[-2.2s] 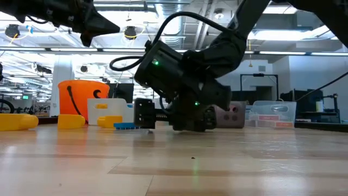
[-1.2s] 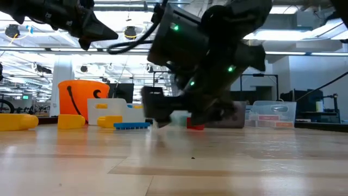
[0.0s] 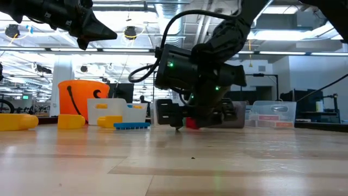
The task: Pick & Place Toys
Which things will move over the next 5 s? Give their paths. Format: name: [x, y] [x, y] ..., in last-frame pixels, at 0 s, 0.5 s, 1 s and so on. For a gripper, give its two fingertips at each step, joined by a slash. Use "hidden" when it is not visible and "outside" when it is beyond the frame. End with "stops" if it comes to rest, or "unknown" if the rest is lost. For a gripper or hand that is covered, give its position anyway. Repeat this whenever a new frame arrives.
small red block: [192, 123] [193, 123] hidden [192, 123] [190, 123] [182, 119] [172, 96] [171, 56] [181, 77] [180, 113] [176, 120]
robot's right gripper: [179, 129]/[199, 128] [183, 131]/[198, 130] [184, 131]/[211, 127] [185, 132]/[213, 127] [178, 134]/[203, 130] [184, 131]/[190, 131] [170, 88]/[177, 87] [169, 43]/[175, 42] [181, 68]/[188, 65] [166, 67]/[182, 57] outside

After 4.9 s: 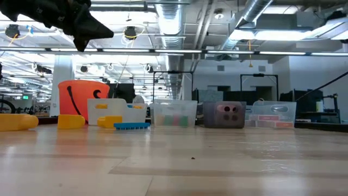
flat blue studded brick: [132, 126] [132, 126] [132, 126] [132, 126] [132, 126] [132, 126] [132, 126] [135, 105] [141, 87] [147, 81] [153, 77]
yellow toy block: [71, 121] [71, 121] [71, 121] [71, 121] [70, 121] [61, 121] [55, 121] stops
yellow toy block: [110, 121] [110, 121] [110, 121] [110, 121] [110, 121] [111, 121] [119, 121] [122, 121] stops
robot's left gripper: [114, 35]/[114, 35] [117, 22]/[117, 22] [120, 23]/[120, 23] [116, 80]/[120, 73] [106, 119]/[116, 115] [114, 127]/[126, 126] [121, 131]/[132, 132] [129, 121]/[134, 119] [139, 77]/[144, 74] [146, 86]/[148, 79] [146, 85]/[148, 76]
robot's right gripper: [190, 7]/[203, 2] [263, 21]/[275, 33] [255, 30]/[245, 51] [184, 39]/[188, 54] [172, 56]/[180, 65] [172, 79]/[181, 85] [172, 80]/[182, 86] [173, 86]/[182, 91] [169, 83]/[180, 88] [170, 91]/[180, 91] [166, 84]/[174, 82]

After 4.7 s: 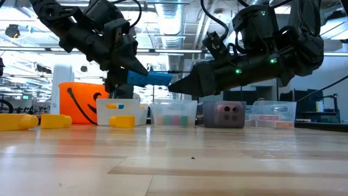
flat blue studded brick: [150, 78] [155, 77] [157, 75] [154, 78] [163, 72] [163, 75] [164, 101] [164, 117] stops
robot's left gripper: [144, 84]/[146, 75] [153, 86]/[155, 75] [154, 79]/[155, 67] [150, 85]/[151, 74] [152, 68]/[150, 42] [141, 34]/[138, 16] [135, 52]/[135, 39] [132, 65]/[130, 53] [100, 78]/[105, 75] [66, 89]/[71, 90] [58, 101]/[62, 105]
robot's right gripper: [169, 90]/[179, 89] [159, 81]/[168, 77] [156, 86]/[164, 81] [161, 86]/[163, 84] [169, 81]/[170, 80] [166, 79]/[168, 79] [160, 72]/[165, 73] [144, 66]/[156, 66] [158, 64]/[171, 64] [173, 92]/[185, 92] [173, 93]/[185, 95]

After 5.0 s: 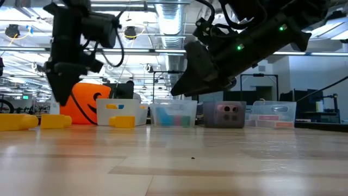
yellow toy block: [55, 121] [57, 121] [57, 121] [61, 121] [65, 121] [65, 121] [65, 121] [65, 121] [66, 121] [66, 121] [106, 81]
robot's left gripper: [58, 101]/[62, 105] [43, 124]/[49, 125] [40, 128]/[51, 129] [43, 125]/[55, 123] [57, 119]/[68, 113] [108, 93]/[103, 83] [88, 112]/[74, 116] [64, 110]/[42, 112] [75, 113]/[53, 116] [71, 121]/[57, 123] [116, 91]/[111, 92]

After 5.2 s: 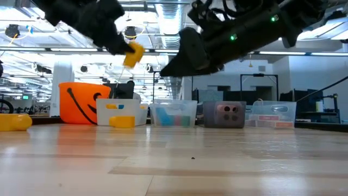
yellow toy block: [133, 55] [128, 71] hidden hidden hidden hidden hidden hidden hidden hidden hidden
yellow toy block: [14, 122] [14, 122] [14, 122] [14, 122] [14, 122] [14, 122] [14, 122] [42, 112] [77, 99] [113, 86] [127, 80]
robot's left gripper: [137, 57]/[134, 54] [127, 69]/[131, 70] [124, 84]/[133, 85] [111, 100]/[106, 97] [41, 113]/[49, 109] [3, 110]/[13, 108] outside/[3, 117] outside/[8, 123] outside/[1, 130] [102, 105]/[107, 96] [127, 85]/[133, 83]
robot's right gripper: [162, 76]/[173, 77] [157, 60]/[168, 64] [160, 66]/[170, 68] [163, 73]/[173, 74] [163, 73]/[173, 74] [164, 76]/[174, 76] stops

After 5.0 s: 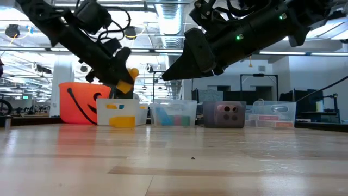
yellow toy block: [127, 80] [122, 81] [123, 101] [120, 107] [120, 107] [120, 107] hidden hidden hidden hidden hidden
yellow toy block: [122, 121] [122, 121] [122, 121] [122, 121] [122, 121] [122, 121] [121, 121] [121, 121] [119, 121] [118, 121] [113, 121]
robot's left gripper: [127, 85]/[133, 83] [120, 84]/[127, 83] [120, 85]/[132, 82] [130, 92]/[139, 81] [131, 85]/[139, 74] [114, 98]/[130, 98] [123, 113]/[141, 117] [119, 114]/[137, 119] [117, 116]/[135, 122] [116, 116]/[132, 122] [107, 117]/[123, 118]
robot's right gripper: [165, 78]/[175, 78] [165, 78]/[175, 79] [165, 78]/[175, 79] [165, 79]/[175, 79] [165, 79]/[175, 79] [165, 80]/[175, 80] [166, 82]/[177, 82] stops

